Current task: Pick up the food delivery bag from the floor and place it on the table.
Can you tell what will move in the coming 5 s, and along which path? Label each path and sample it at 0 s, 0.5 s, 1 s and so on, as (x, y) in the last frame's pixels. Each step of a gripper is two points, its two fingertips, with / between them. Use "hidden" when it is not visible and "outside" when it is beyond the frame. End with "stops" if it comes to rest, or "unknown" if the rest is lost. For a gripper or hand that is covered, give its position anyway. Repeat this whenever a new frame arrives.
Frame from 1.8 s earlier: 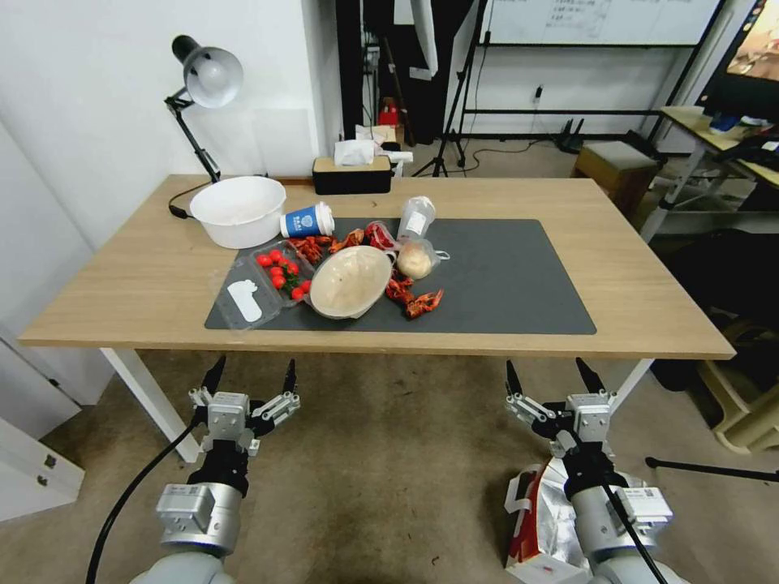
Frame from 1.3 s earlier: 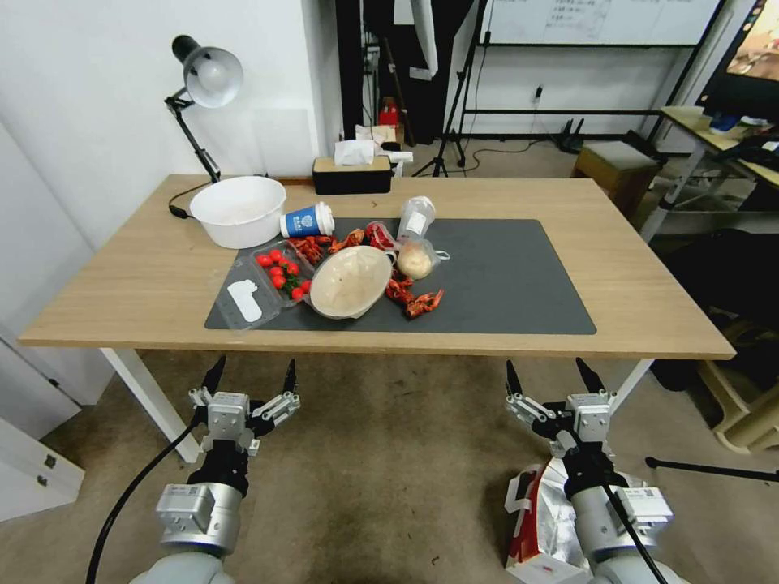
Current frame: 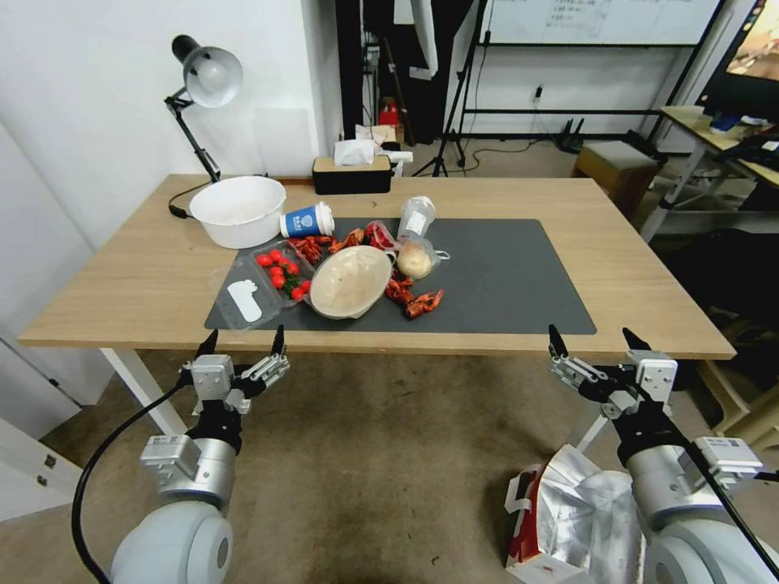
red and white delivery bag: (576, 526) (577, 525) (579, 524) (583, 522) (586, 519) (591, 517) (595, 515) (598, 513) (602, 511) (605, 509) (609, 507)

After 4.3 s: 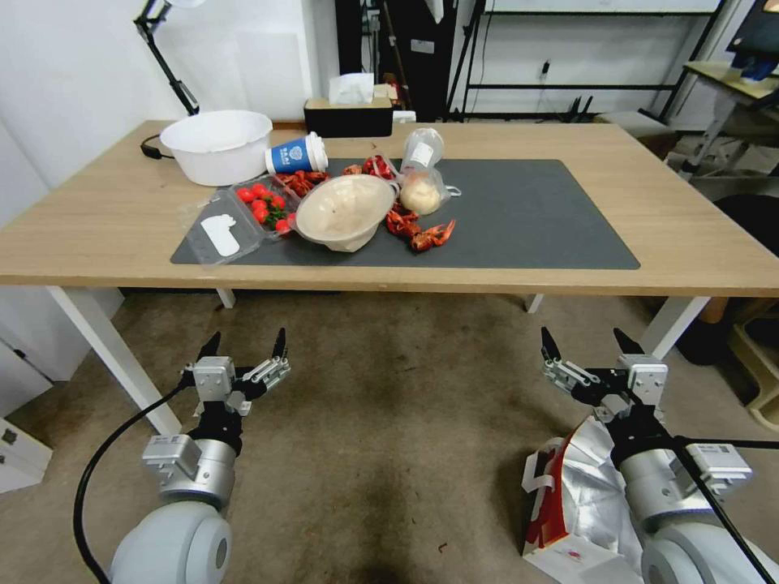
red and white delivery bag: (604, 510) (608, 508) (611, 506) (616, 504) (621, 502) (625, 500) (630, 497) (635, 495) (641, 492) (647, 490) (649, 489)

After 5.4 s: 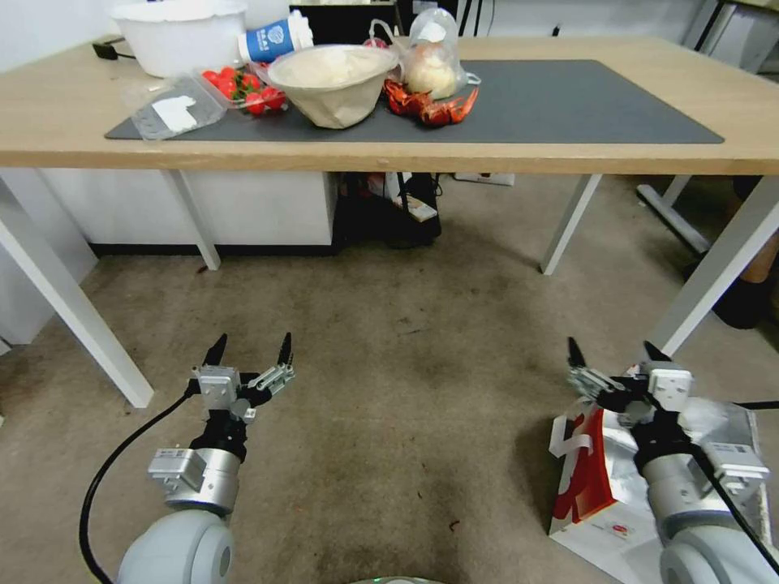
red and white delivery bag: (648, 489) (648, 489) (648, 489) (648, 489) (648, 489) (647, 487) (639, 476) (586, 452) (539, 436) (528, 454) (539, 478)
robot's right gripper: (646, 344)/(572, 339) (747, 402)/(665, 388) outside/(704, 422) (771, 457)/(694, 435) (761, 469)/(706, 451) (736, 459)/(723, 456) (716, 432)/(716, 432) (634, 370)/(634, 370) (543, 332)/(542, 332) (504, 345)/(504, 345) (515, 367)/(515, 368)

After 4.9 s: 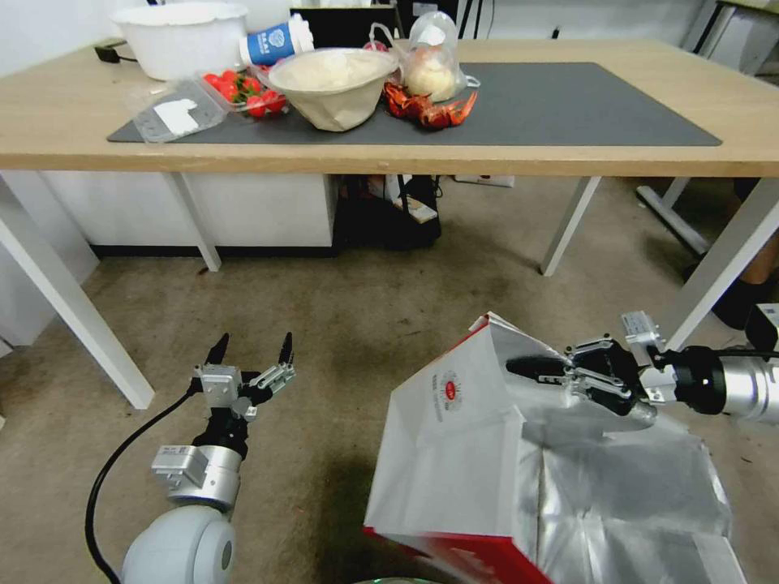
robot's right gripper: (513, 368)/(513, 368) (516, 369)/(516, 369) (515, 381)/(515, 381) (517, 384)/(517, 384) (520, 385)/(520, 385) (522, 378)/(523, 379) (519, 373)/(519, 373) stops

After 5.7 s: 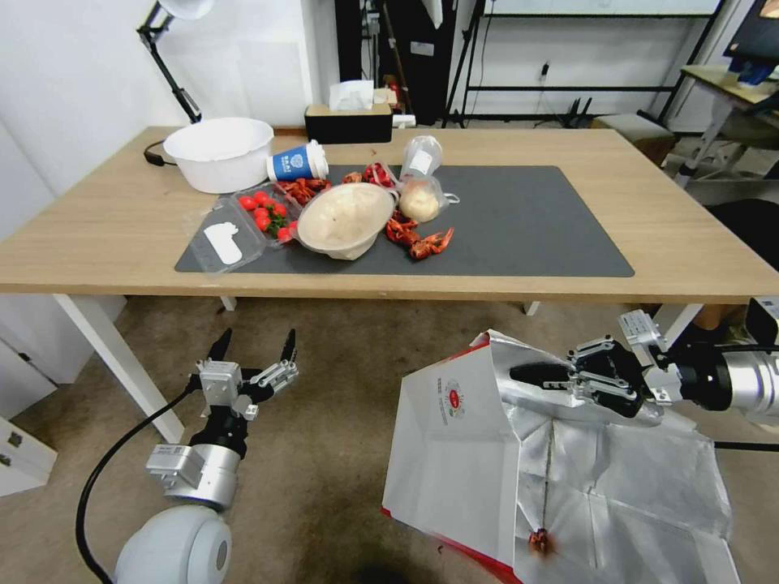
red and white delivery bag: (543, 479) (543, 479) (543, 479) (543, 479) (543, 479) (543, 479) (543, 479) (543, 479) (543, 475) (544, 446) (549, 314)
robot's right gripper: (516, 376)/(516, 376) (516, 376)/(516, 376) (516, 376)/(516, 376) (517, 376)/(517, 376) (517, 376)/(517, 377) (517, 377)/(517, 377) (517, 377)/(517, 377) (517, 377)/(517, 377) (517, 376)/(517, 376) (523, 349)/(523, 349) (567, 193)/(566, 193)

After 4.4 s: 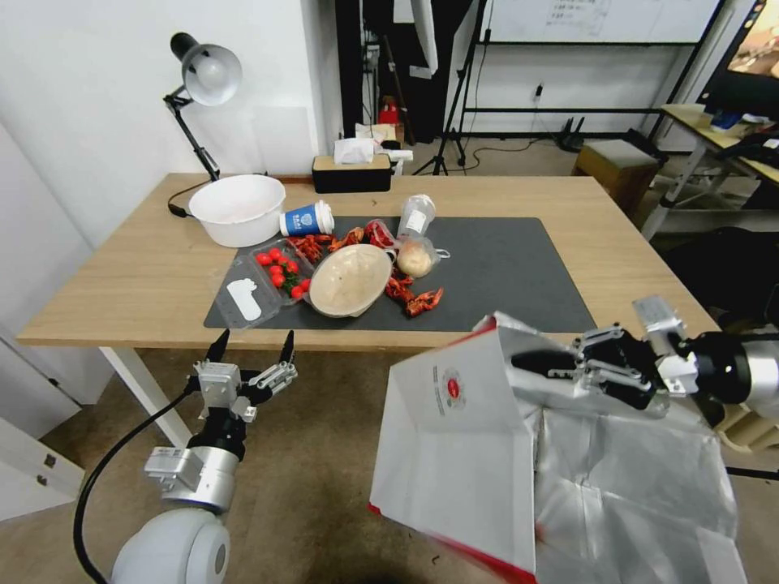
red and white delivery bag: (543, 472) (548, 340) (555, 274) (563, 252) (571, 231) (567, 224) (560, 221) (553, 218) stops
robot's right gripper: (518, 367)/(518, 368) (552, 243)/(552, 244) (633, 113)/(633, 113) (646, 130)/(646, 130) (637, 164)/(637, 164) (636, 176)/(636, 176) (658, 171)/(636, 170) (696, 155)/(634, 161) (649, 185)/(588, 207) (612, 269)/(549, 296) (610, 345)/(546, 353)

